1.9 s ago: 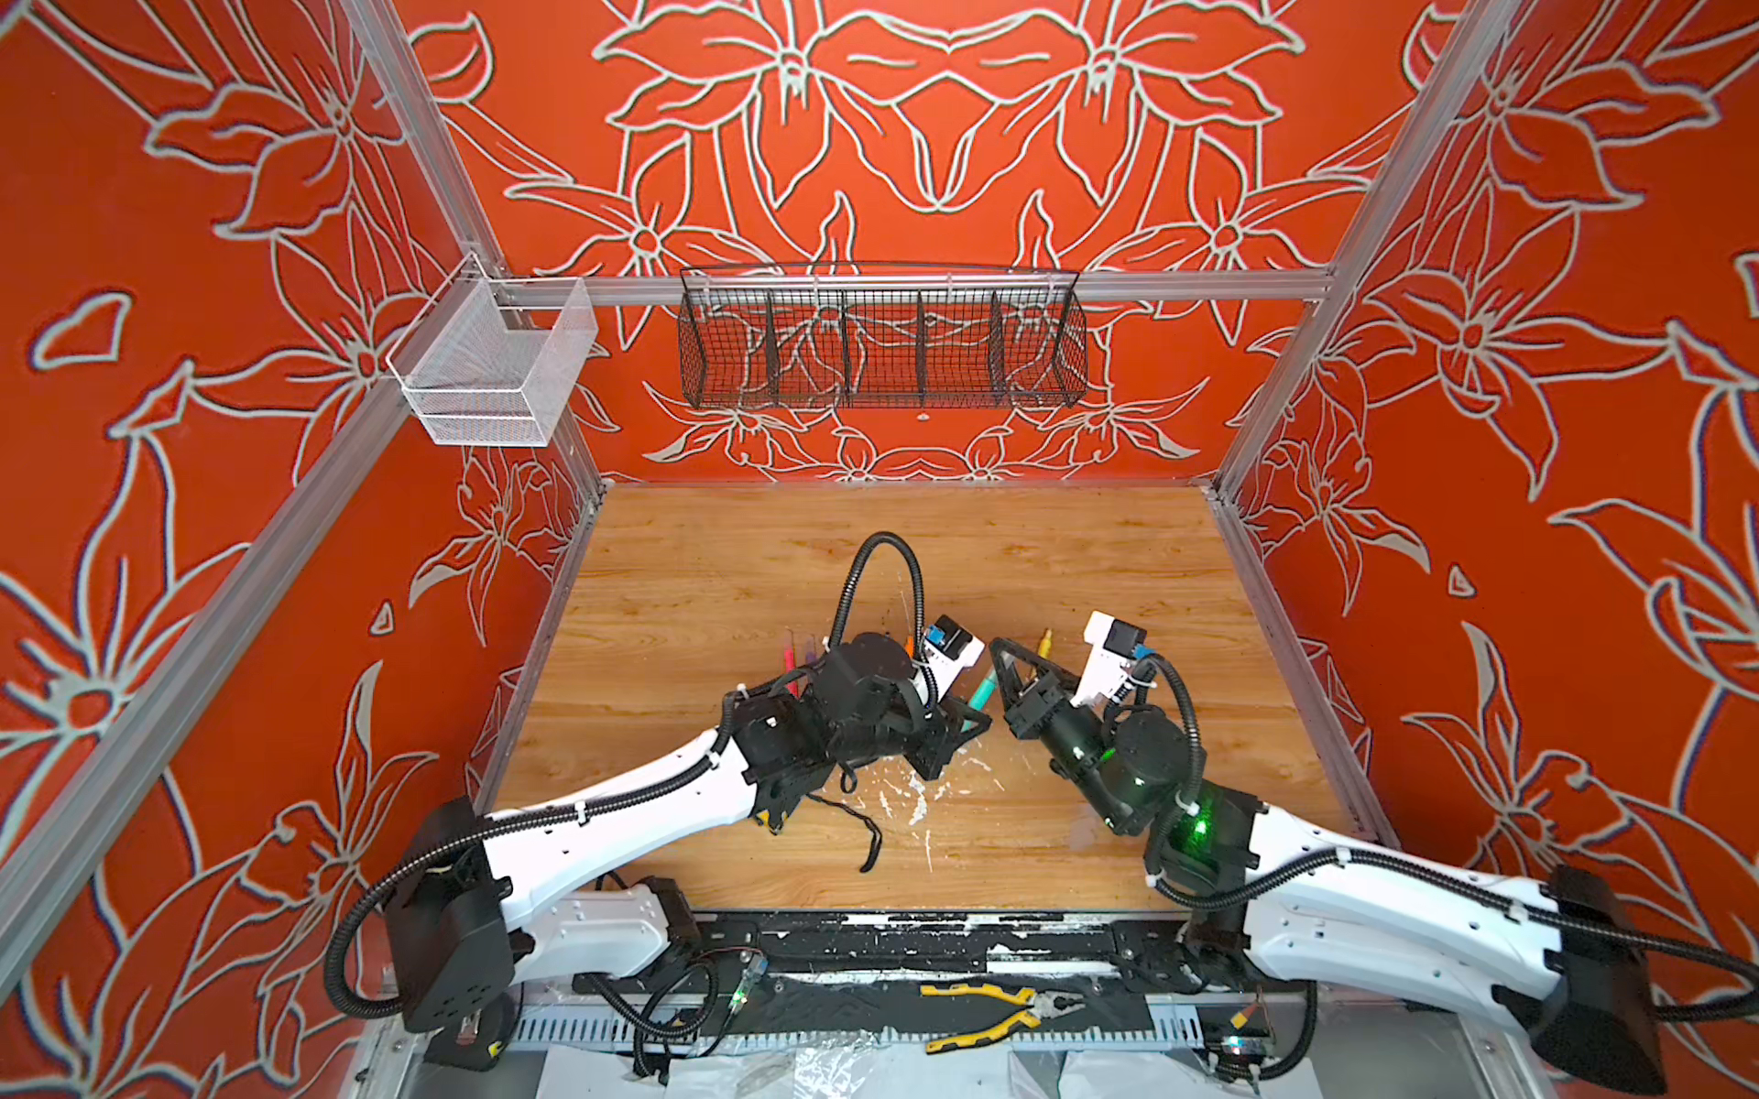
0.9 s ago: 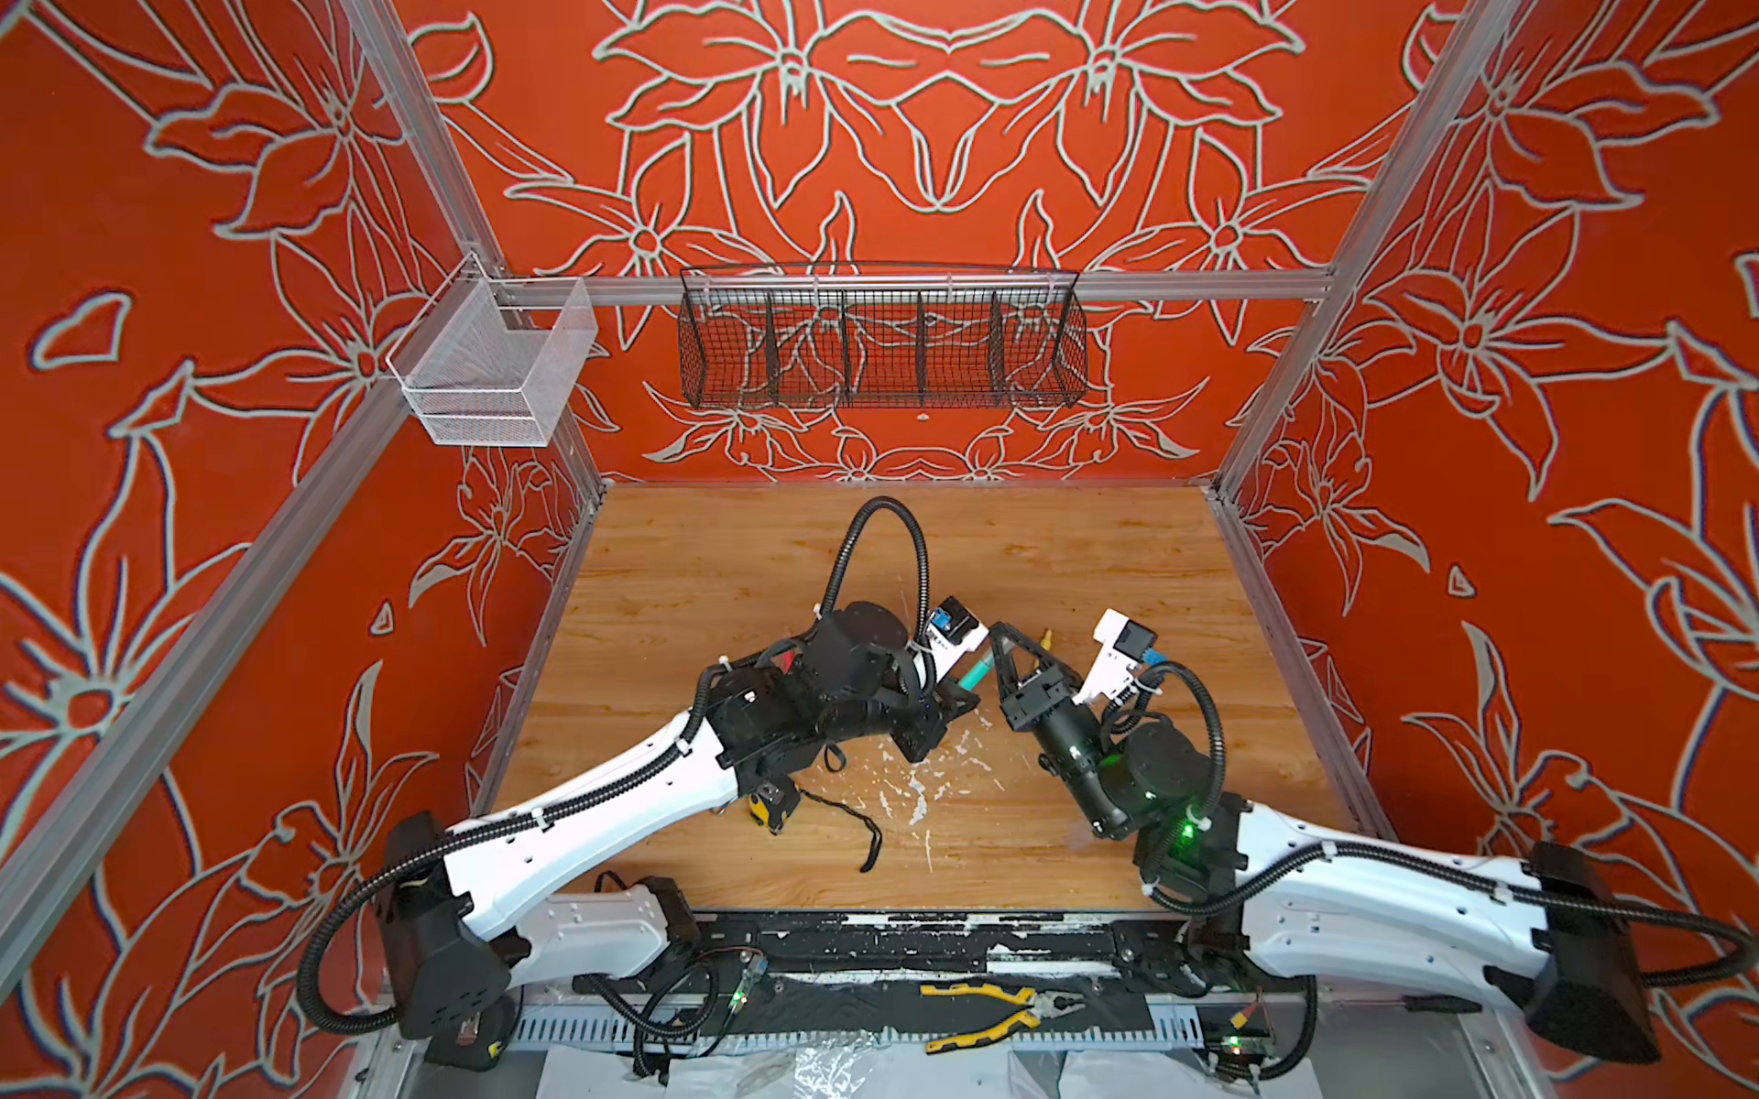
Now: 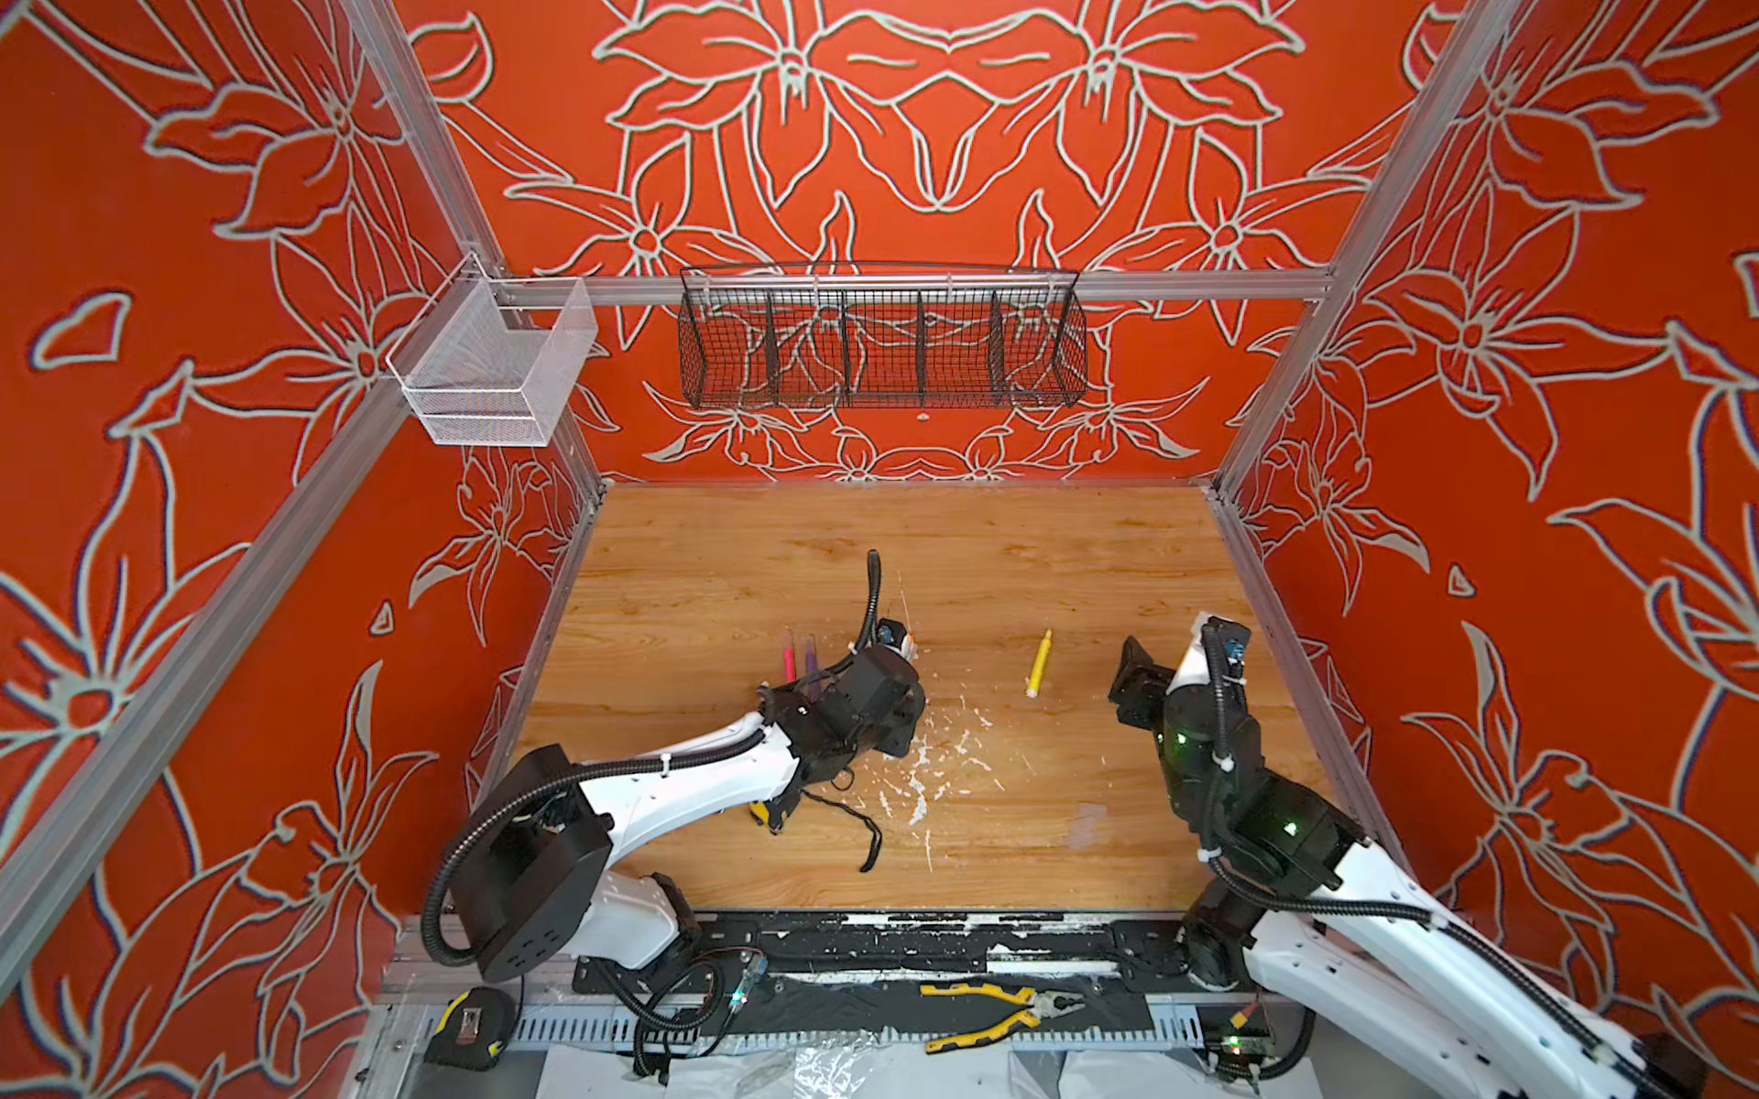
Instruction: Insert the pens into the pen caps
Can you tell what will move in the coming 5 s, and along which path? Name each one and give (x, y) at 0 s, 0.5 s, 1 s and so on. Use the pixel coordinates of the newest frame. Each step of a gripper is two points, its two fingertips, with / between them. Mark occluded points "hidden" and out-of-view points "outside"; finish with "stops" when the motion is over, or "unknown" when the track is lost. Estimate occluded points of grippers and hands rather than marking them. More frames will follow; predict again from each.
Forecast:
orange pen: hidden hidden (907, 670) (907, 670) (907, 670) hidden hidden hidden hidden hidden (979, 668)
left gripper: (915, 687)/(896, 681) (896, 701)/(874, 695) (869, 692)/(849, 690) (863, 684)/(836, 681) (896, 679)/(869, 676) (914, 683)/(886, 680) (919, 686)/(896, 683) (916, 687)/(899, 684) (928, 691)/(912, 687) (949, 699)/(934, 693) (970, 706)/(956, 698)
right gripper: (1116, 687)/(1130, 643) (1143, 712)/(1157, 670) (1138, 712)/(1160, 668) (1132, 712)/(1154, 665) (1130, 712)/(1152, 665) (1130, 712)/(1152, 665) (1130, 712)/(1152, 665) (1130, 712)/(1152, 665) (1093, 704)/(1112, 666) (1032, 691)/(1045, 667) (970, 679)/(979, 668)

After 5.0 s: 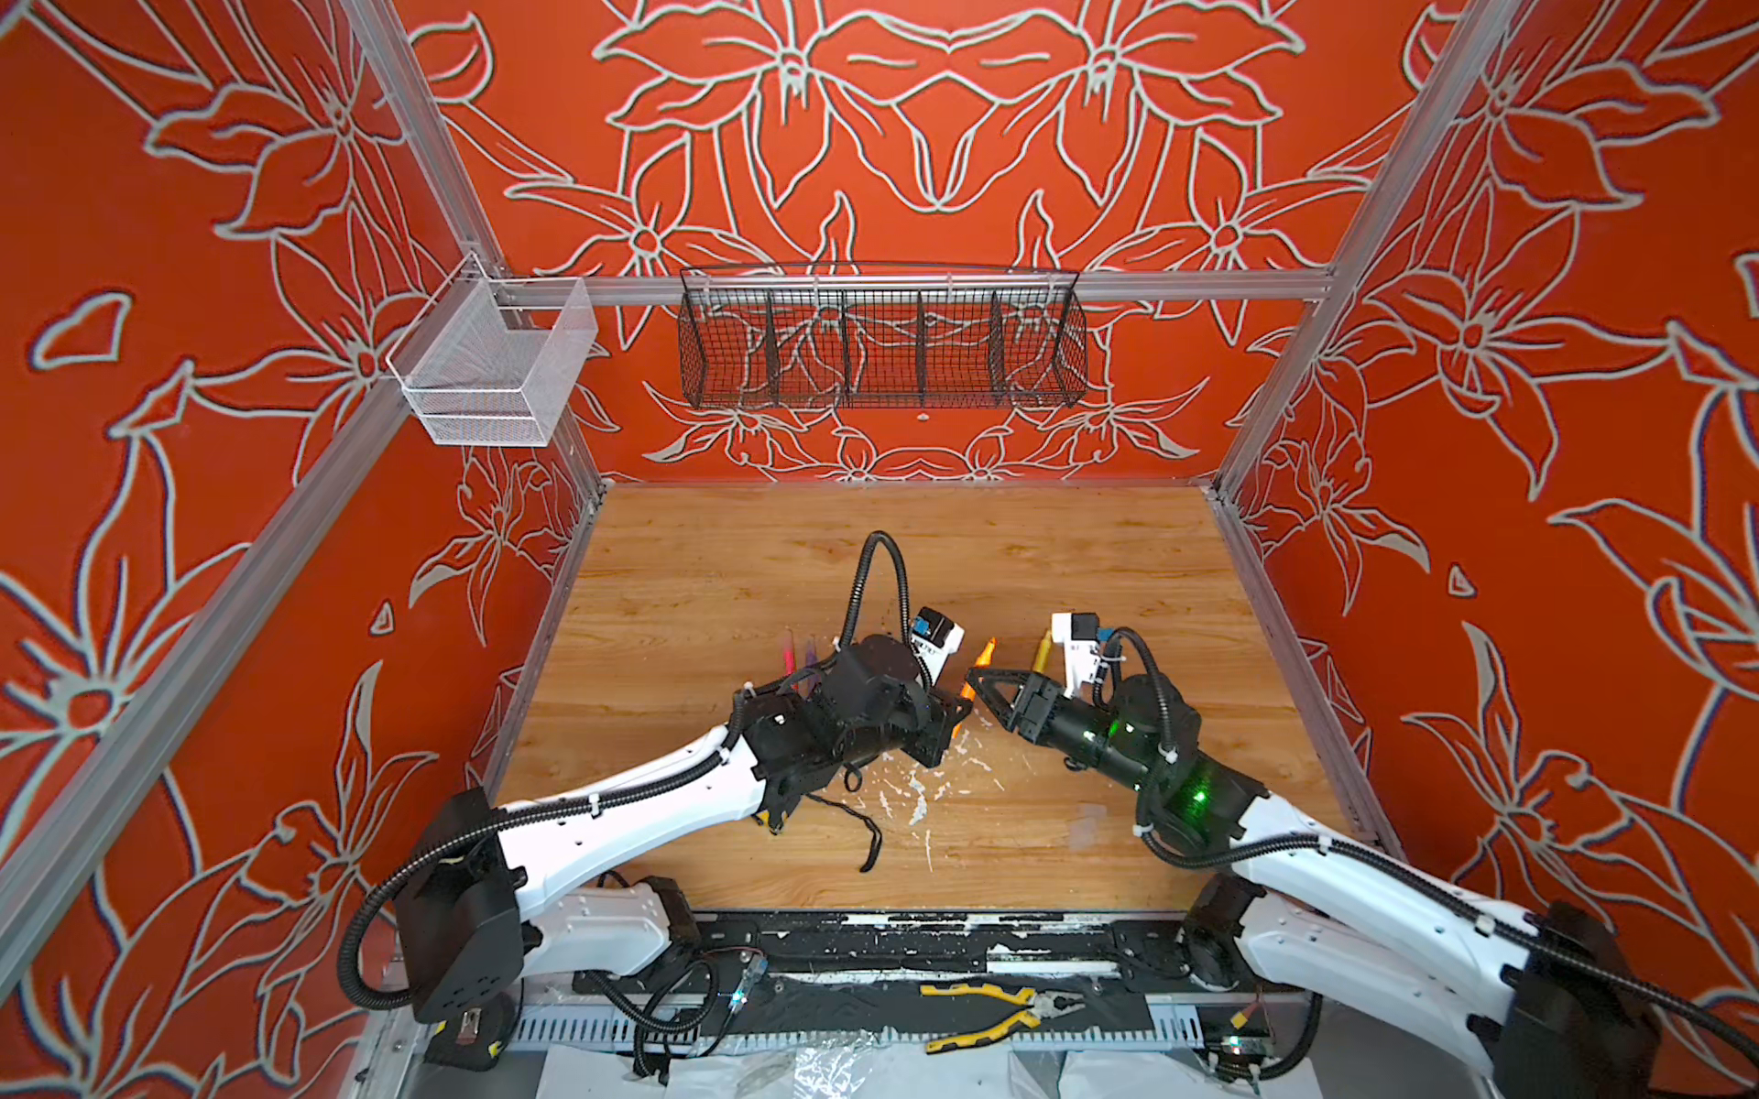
orange pen: (979, 668) (967, 672) (955, 671) (920, 668) (822, 681) (791, 684) stops
left gripper: (970, 706)/(956, 698) (962, 712)/(945, 702) (953, 709)/(933, 700) (919, 703)/(902, 696) (830, 714)/(811, 712) (802, 717)/(783, 715) stops
right gripper: (970, 679)/(979, 668) (949, 688)/(957, 675) (937, 691)/(945, 677) (951, 700)/(964, 687) (1023, 736)/(1042, 728) (1053, 785)/(1069, 769) (1055, 797)/(1071, 779) (1058, 808)/(1072, 789) (1052, 806)/(1065, 787) (1041, 812)/(1055, 792) (1044, 827)/(1058, 808)

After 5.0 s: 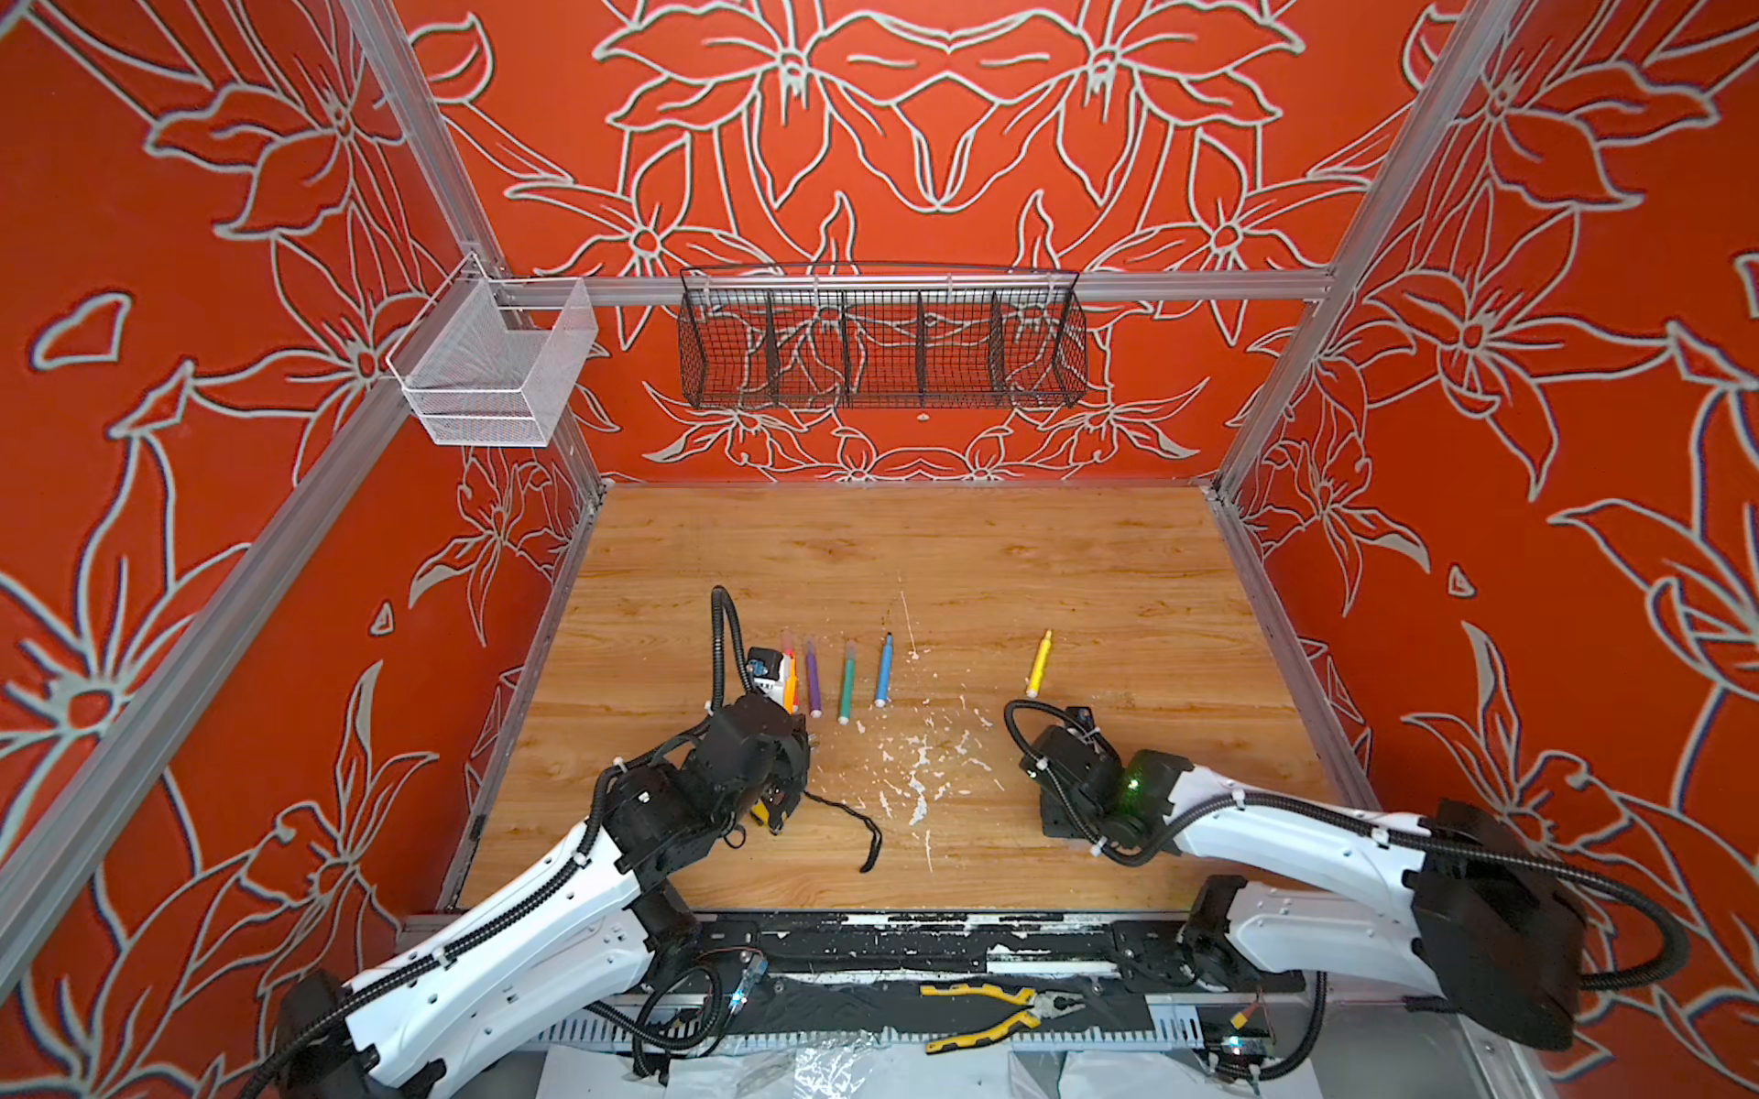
orange pen: (789, 684) (789, 684) (789, 684) (801, 689) (840, 696) (919, 707) (931, 706) (927, 703) (925, 699) (931, 692) (937, 684)
translucent orange pen cap: hidden hidden hidden hidden hidden (981, 657) (967, 656) (949, 655) (936, 653) (946, 649) (956, 646)
left gripper: (800, 720)/(780, 717) (800, 720)/(780, 717) (800, 720)/(780, 717) (814, 722)/(791, 719) (855, 728)/(827, 724) (937, 742)/(903, 734) (952, 740)/(915, 733) (950, 735)/(912, 729) (949, 729)/(911, 724) (953, 720)/(916, 716) (956, 712)/(921, 709)
right gripper: (1044, 827)/(1058, 808) (1025, 819)/(1047, 811) (1028, 827)/(1047, 819) (1030, 820)/(1045, 814) (1018, 773)/(1030, 767) (985, 667)/(994, 659) (964, 645)/(972, 637) (946, 644)/(954, 636) (935, 645)/(945, 637) (951, 658)/(969, 647) (967, 670)/(992, 657)

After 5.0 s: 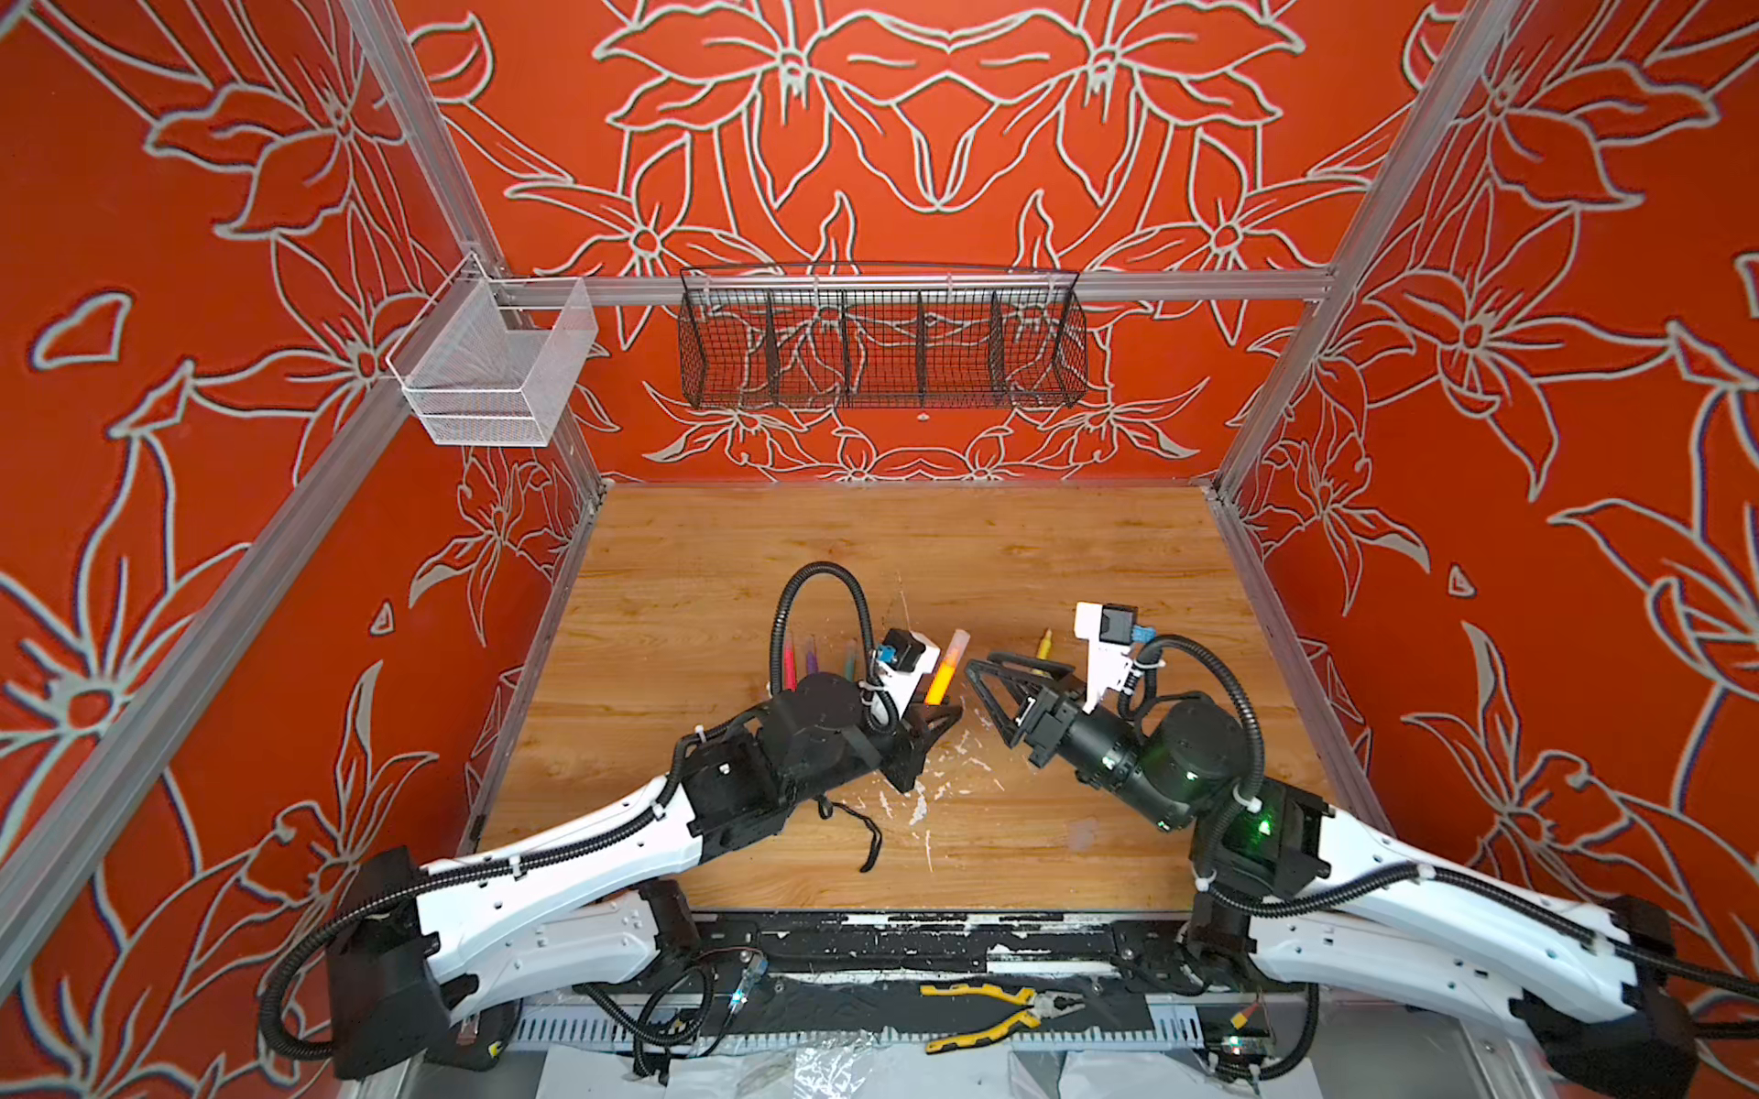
orange pen: (937, 684) (940, 712) (937, 703) (951, 677) (962, 657) (962, 659) (910, 668) hidden hidden hidden (866, 701)
translucent orange pen cap: (956, 646) (959, 684) (956, 676) (970, 650) (981, 629) (981, 629) (923, 637) hidden hidden hidden hidden
left gripper: (956, 712)/(921, 709) (956, 736)/(923, 731) (954, 728)/(921, 723) (963, 697)/(934, 694) (970, 679)/(943, 676) (970, 681)/(943, 676) (918, 698)/(896, 690) (897, 701)/(875, 695) (888, 699)/(865, 694) (896, 689)/(871, 685) (904, 679)/(877, 676)
right gripper: (967, 670)/(992, 657) (954, 665)/(976, 657) (948, 657)/(962, 648) (965, 626)/(976, 617) (979, 610)/(989, 599) (981, 610)/(992, 602) (995, 687)/(1025, 681) (1077, 704)/(1101, 673) (1124, 717)/(1142, 671) (1116, 724)/(1132, 680) (1108, 731)/(1121, 690)

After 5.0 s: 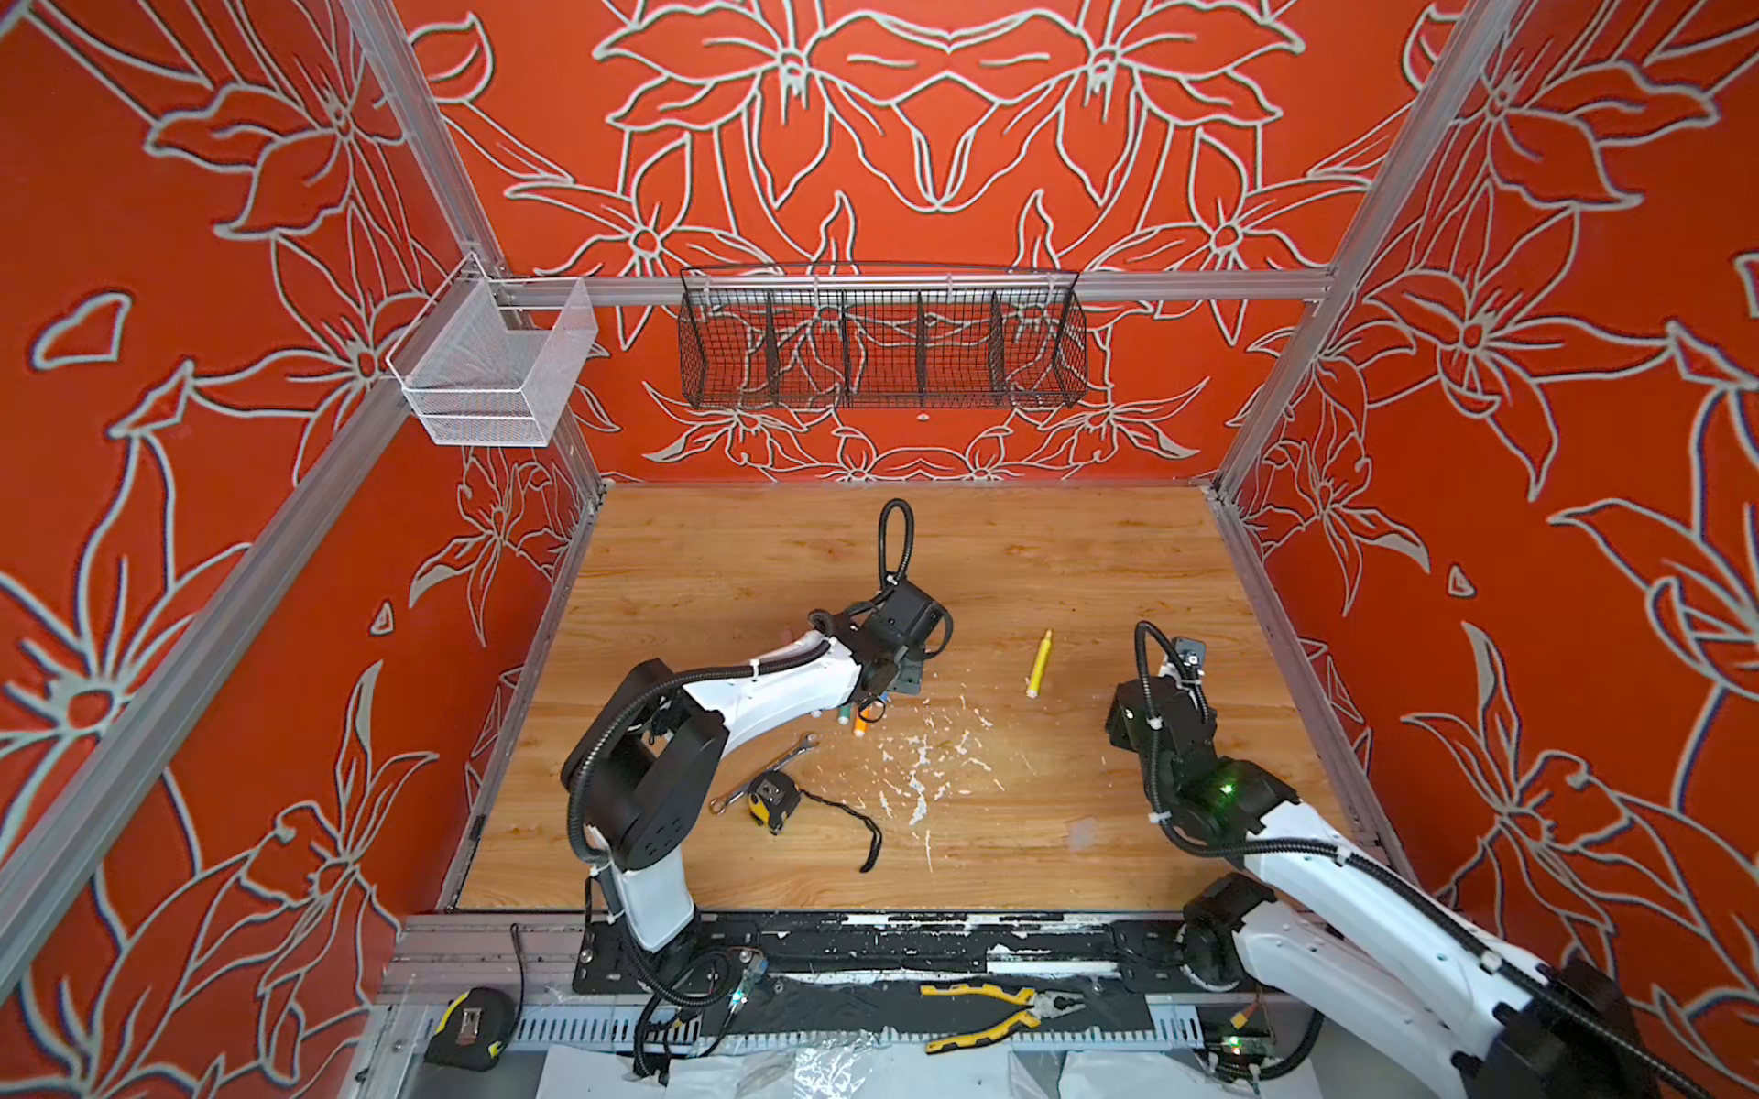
blue pen: hidden hidden hidden hidden (934, 643) (953, 659) (976, 680) (983, 684) (980, 691) (976, 685) (863, 661)
left gripper: (904, 679)/(877, 676) (907, 681)/(878, 679) (910, 684)/(879, 681) (898, 682)/(877, 679) (927, 673)/(910, 668) (949, 690)/(933, 682) (967, 715)/(953, 704) (972, 720)/(956, 709) (971, 724)/(954, 713) (970, 718)/(954, 707) (868, 691)/(849, 686)
right gripper: (1108, 731)/(1121, 690) (1106, 731)/(1120, 688) (1105, 731)/(1119, 687) (1105, 731)/(1119, 687) (1039, 696)/(1059, 682) (998, 691)/(1018, 684) (968, 697)/(985, 686) (966, 698)/(981, 687) (967, 707)/(979, 693) (970, 706)/(986, 695) (1032, 747)/(1056, 741)

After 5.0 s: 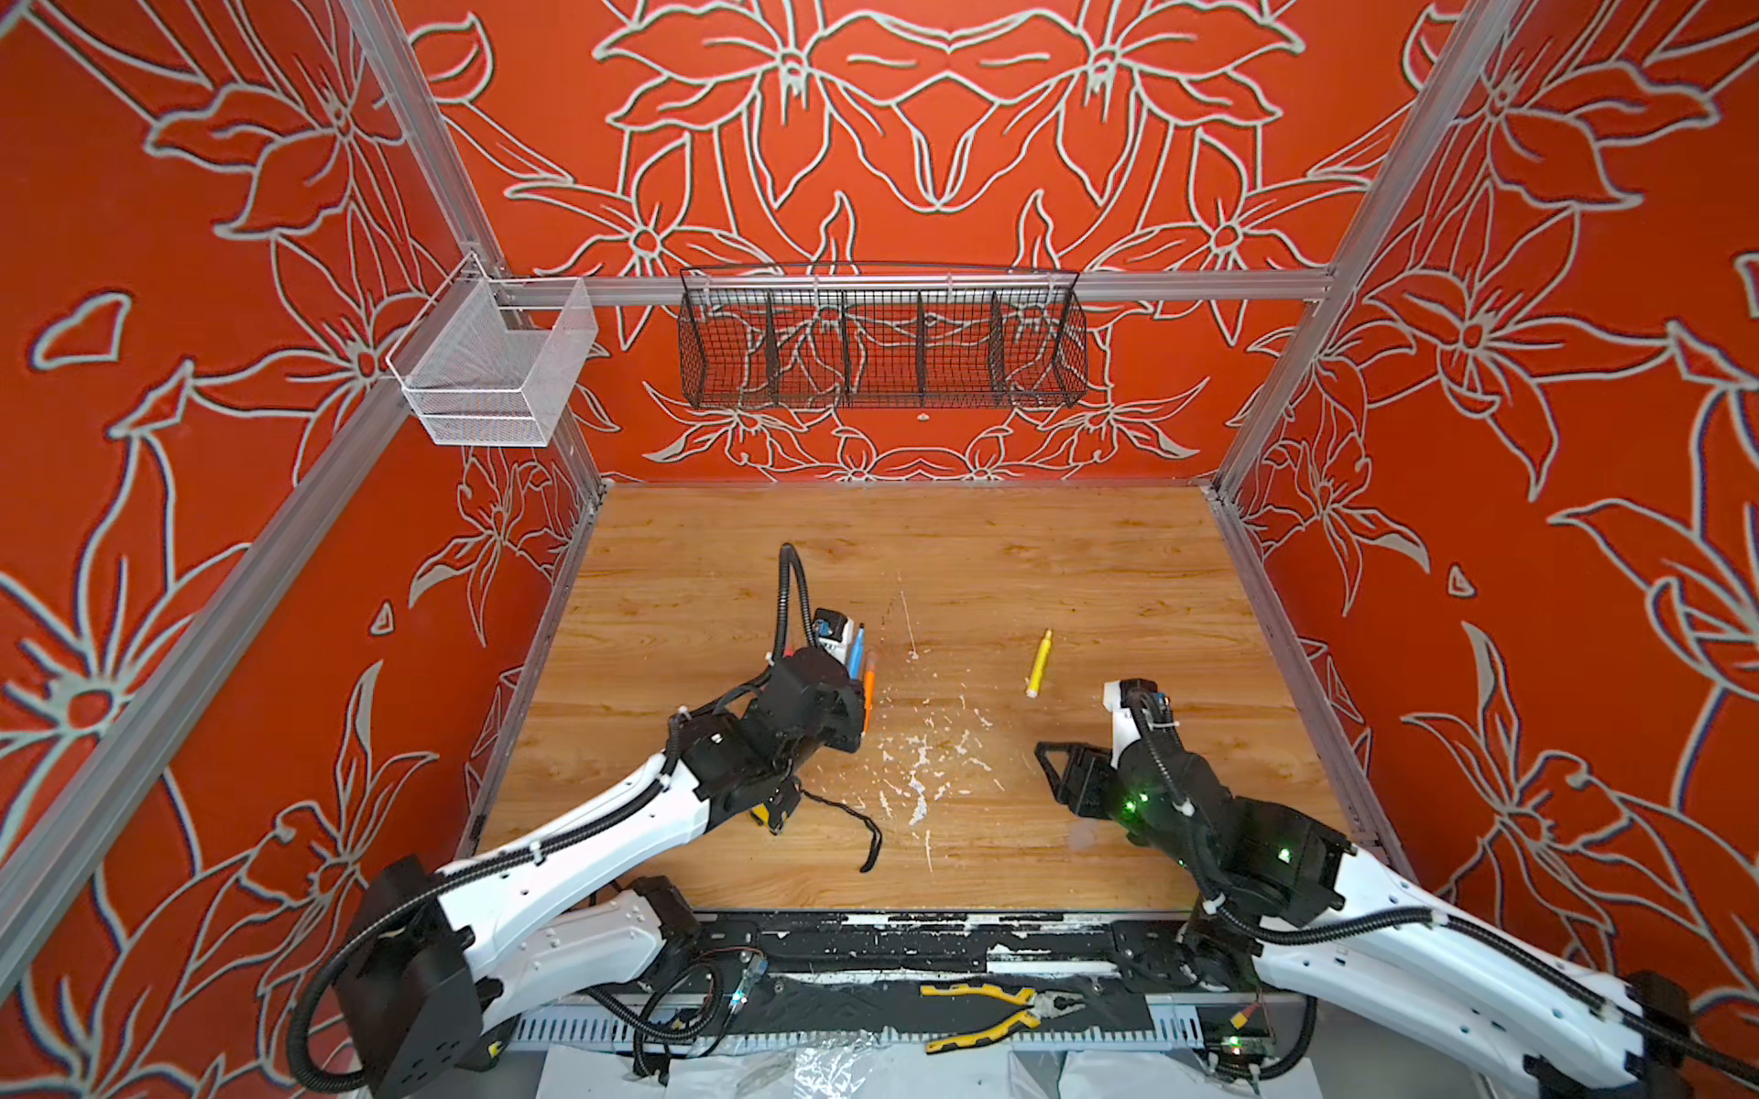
blue pen: (855, 659) hidden hidden (808, 681) (808, 681) (808, 681) (808, 681) (808, 681) (808, 681) (825, 694) (886, 698)
left gripper: (860, 690)/(841, 684) (826, 697)/(807, 692) (822, 706)/(803, 701) (819, 714)/(800, 709) (819, 714)/(800, 709) (819, 714)/(800, 709) (819, 714)/(800, 709) (819, 714)/(800, 709) (819, 714)/(800, 709) (832, 725)/(813, 720) (893, 731)/(867, 723)
right gripper: (1036, 750)/(1061, 745) (1066, 793)/(1085, 778) (1053, 808)/(1071, 791) (1040, 821)/(1057, 802) (1014, 812)/(1031, 795) (1013, 828)/(1034, 816) (1009, 840)/(1031, 832) (1011, 847)/(1031, 838) (1008, 847)/(1025, 841) (1008, 837)/(1023, 832) (1009, 725)/(1020, 719)

